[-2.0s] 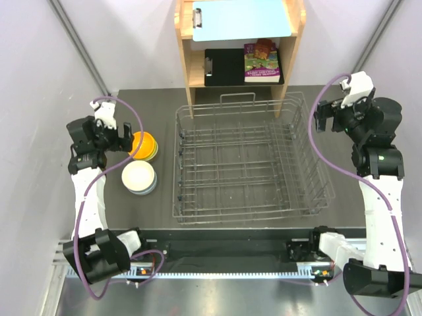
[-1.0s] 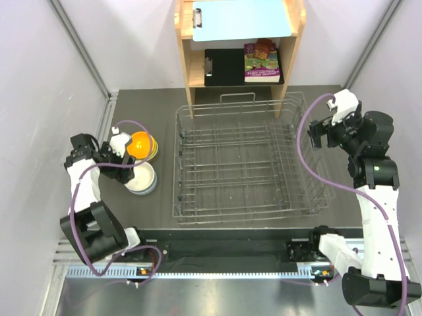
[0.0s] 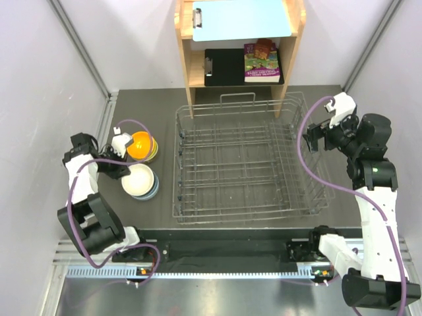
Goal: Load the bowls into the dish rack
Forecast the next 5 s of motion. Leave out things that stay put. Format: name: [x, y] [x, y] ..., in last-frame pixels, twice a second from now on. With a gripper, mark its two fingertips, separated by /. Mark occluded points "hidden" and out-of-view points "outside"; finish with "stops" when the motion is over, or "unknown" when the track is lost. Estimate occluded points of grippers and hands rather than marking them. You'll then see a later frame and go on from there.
beige patterned bowl: [138, 180] [138, 165] [170, 144] [201, 137] [210, 138] [210, 140] [211, 141] [210, 143] [209, 145] [212, 146] [223, 138]
robot's left gripper: [129, 172]/[129, 172] [130, 158]/[130, 158] [166, 132]/[166, 132] [194, 120]/[194, 120] [203, 125]/[203, 125] [204, 127]/[204, 127] [205, 128]/[205, 128] [204, 129]/[204, 129] [203, 129]/[204, 129] [203, 121]/[213, 136] [169, 106]/[188, 118]
robot's right gripper: [304, 133]/[330, 120] [296, 133]/[319, 119] [263, 129]/[275, 116] [233, 135]/[237, 127] [225, 135]/[225, 129] [215, 141]/[217, 137] [212, 144]/[212, 141] [210, 145]/[212, 144] [210, 145]/[212, 144] [209, 150]/[213, 148] [220, 143]/[230, 140]

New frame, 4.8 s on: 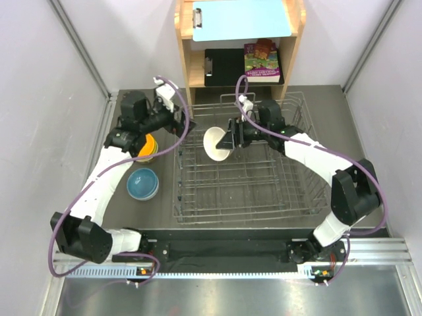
beige patterned bowl: [218, 144] [230, 129] hidden hidden hidden hidden hidden hidden hidden [256, 144] [256, 144]
robot's left gripper: [180, 108]/[197, 123] [142, 114]/[163, 121] [134, 128]/[156, 135] [130, 138]/[153, 144] [129, 142]/[151, 149] [128, 144]/[151, 150] [129, 146]/[152, 153] [129, 147]/[151, 154] [129, 147]/[151, 154] [128, 147]/[150, 154] [122, 164]/[145, 169]
robot's right gripper: [217, 146]/[225, 142] [232, 127]/[247, 123] [264, 119]/[282, 115] [268, 128]/[286, 122] [257, 135]/[273, 128] [254, 139]/[269, 132] [252, 141]/[268, 134] [252, 143]/[267, 135] [247, 144]/[267, 133] [241, 139]/[262, 126] [239, 132]/[261, 119]

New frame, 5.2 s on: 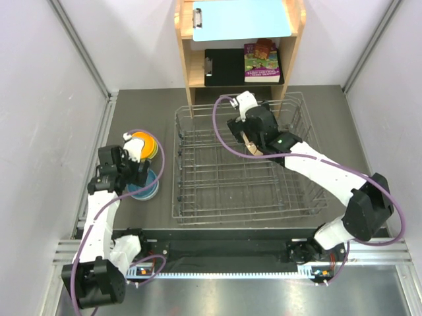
blue bowl: [142, 183] [142, 183] [142, 183] [143, 183] [148, 178] [146, 171] [141, 162] [153, 152] [184, 146] [196, 149] [200, 151]
robot's left gripper: [123, 169]/[144, 176] [129, 174]/[146, 182] [133, 173]/[144, 180] [133, 173]/[143, 179] [137, 171]/[137, 171] [134, 163]/[134, 163] [128, 153]/[128, 153] [141, 142]/[141, 142] [173, 134]/[173, 134] [187, 136]/[187, 136] [191, 138]/[191, 138]
robot's right gripper: [239, 130]/[262, 118] [242, 128]/[264, 116] [241, 128]/[264, 116] [241, 129]/[264, 116] [241, 129]/[264, 116] [241, 129]/[263, 116] [224, 140]/[243, 125] [214, 148]/[225, 137] [210, 151]/[214, 144] [207, 152]/[211, 148] [205, 153]/[209, 150]

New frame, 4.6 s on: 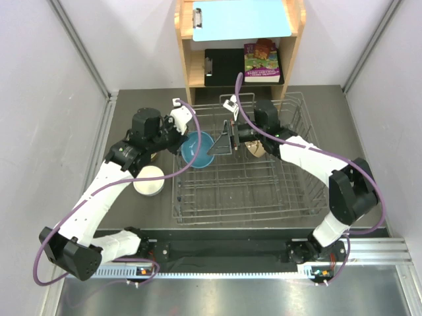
blue bowl: [198, 149] [201, 151] [203, 153] [204, 154] [204, 154] [210, 150] [226, 126] hidden hidden hidden hidden
robot's left gripper: [188, 137]/[188, 137] [192, 139]/[192, 139] [194, 140]/[194, 140] [194, 140]/[194, 140] [189, 135]/[197, 143] [159, 121]/[181, 135] [129, 145]/[152, 153] [126, 159]/[150, 166] stops
robot's right gripper: [207, 153]/[211, 149] [205, 153]/[209, 150] [201, 157]/[204, 153] [201, 156]/[203, 154] [200, 158]/[202, 156] [206, 155]/[210, 152] [230, 121]/[240, 117] [229, 126]/[239, 122] [227, 133]/[236, 128] [223, 138]/[233, 133] [222, 139]/[231, 134]

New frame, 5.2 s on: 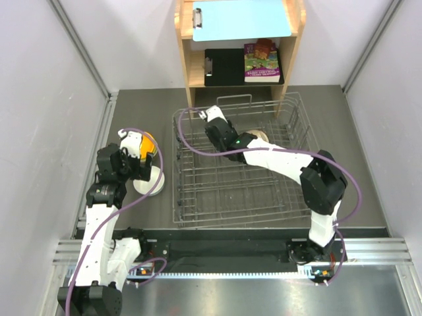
white bowl: [149, 181] [149, 181] [149, 181] [149, 181] [149, 181] [151, 183] [150, 172] [149, 156] [168, 151] [181, 151] [185, 153]
robot's left gripper: [125, 160]/[149, 166] [125, 160]/[149, 166] [127, 162]/[150, 168] [126, 171]/[148, 177] [132, 180]/[150, 186] [143, 179]/[143, 179] [135, 171]/[136, 171] [140, 147]/[141, 147] [162, 140]/[163, 140] [175, 139]/[176, 139] [180, 141]/[180, 141]
robot's right gripper: [220, 142]/[229, 137] [210, 150]/[225, 138] [206, 143]/[222, 130] [212, 127]/[231, 115] [219, 120]/[240, 108] [222, 118]/[243, 107] [219, 121]/[239, 110] [202, 144]/[214, 132] [197, 155]/[199, 147] [195, 154]/[196, 150] [189, 156]/[190, 154]

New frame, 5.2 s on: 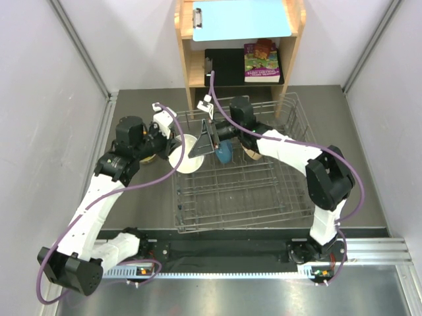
white bowl: [187, 153] [186, 152] [185, 157] [194, 150] [192, 132] hidden hidden hidden [198, 142] [199, 145] [198, 145]
robot's left gripper: [180, 141]/[181, 142] [178, 139]/[180, 141] [165, 128]/[183, 140] [140, 123]/[165, 132] [114, 133]/[140, 138] [107, 148]/[134, 152] [109, 154]/[135, 157] stops
robot's right gripper: [188, 156]/[189, 154] [187, 154]/[187, 153] [186, 158]/[188, 157] [191, 153]/[199, 148] [191, 141]/[204, 130] [198, 134]/[213, 123] [194, 144]/[208, 132] [192, 144]/[205, 132] [190, 147]/[203, 135] [190, 150]/[202, 138] [189, 152]/[202, 140]

